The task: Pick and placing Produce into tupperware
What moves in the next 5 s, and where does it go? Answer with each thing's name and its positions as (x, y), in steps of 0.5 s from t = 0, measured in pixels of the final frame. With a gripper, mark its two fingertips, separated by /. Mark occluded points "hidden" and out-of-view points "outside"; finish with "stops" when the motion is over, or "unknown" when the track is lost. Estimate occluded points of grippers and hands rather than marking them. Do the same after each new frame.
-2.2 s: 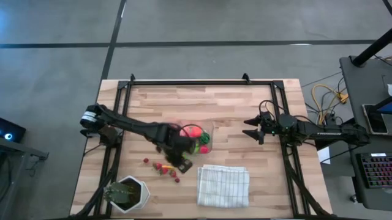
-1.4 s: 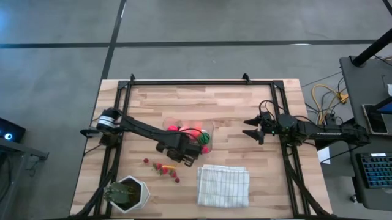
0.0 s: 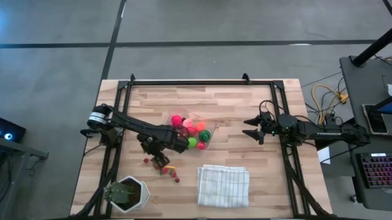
robot's left gripper: (145, 153)/(150, 159) (149, 152)/(152, 160) (146, 152)/(149, 161) (144, 154)/(147, 162) (143, 154)/(146, 162) (144, 155)/(146, 162) (146, 158)/(146, 160) (163, 163)/(163, 165) (185, 130)/(186, 131) (179, 131)/(186, 136) (161, 158)/(162, 169)

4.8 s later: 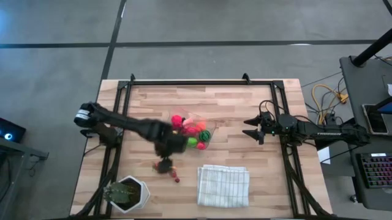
toy strawberry: (157, 166) hidden hidden hidden hidden hidden hidden hidden hidden hidden (183, 132)
robot's left gripper: (168, 157)/(169, 166) (160, 162)/(161, 172) (159, 164)/(160, 174) (157, 164)/(158, 174) (157, 164)/(159, 174) (157, 168)/(158, 173) (161, 153)/(163, 158) (175, 124)/(178, 128) (179, 122)/(184, 129) (180, 148)/(181, 158) (181, 165)/(182, 176)

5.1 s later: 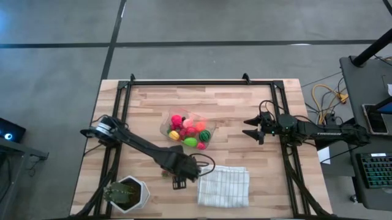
robot's left gripper: (181, 164)/(182, 175) (175, 163)/(176, 170) (175, 164)/(177, 170) (174, 164)/(176, 171) (174, 168)/(175, 169) (177, 169)/(177, 169) (198, 114)/(198, 114) (193, 113)/(194, 114) (193, 130)/(197, 136) (171, 175)/(173, 183) (160, 176)/(164, 182)

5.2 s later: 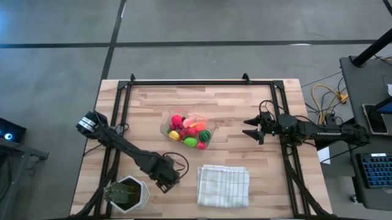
robot's left gripper: (157, 175)/(162, 181) (156, 176)/(162, 180) (157, 173)/(162, 177) (158, 174)/(164, 178) (160, 172)/(163, 175) (175, 160)/(178, 164) (184, 120)/(188, 124) (185, 128)/(192, 136) (172, 165)/(182, 169) (171, 172)/(183, 173) (170, 174)/(180, 175)

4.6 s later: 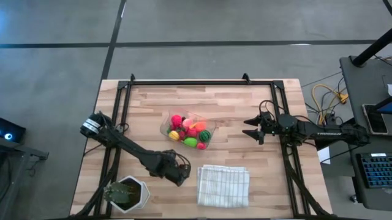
robot's left gripper: (171, 172)/(182, 173) (170, 174)/(180, 175) (172, 174)/(177, 174) (175, 173)/(179, 173) (178, 171)/(182, 172) (178, 175)/(180, 180) (178, 173)/(177, 181) (178, 170)/(178, 179) (180, 170)/(179, 178) (179, 167)/(179, 175) (179, 168)/(179, 174)

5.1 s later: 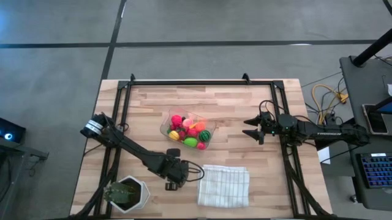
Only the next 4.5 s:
robot's left gripper: (180, 168)/(179, 174) (191, 145)/(191, 151) (191, 118)/(194, 123) (190, 118)/(197, 124) (187, 162)/(190, 174) (176, 177)/(184, 184) (175, 182)/(183, 188) (178, 186)/(185, 191) (178, 185)/(182, 189) (178, 184)/(182, 187)

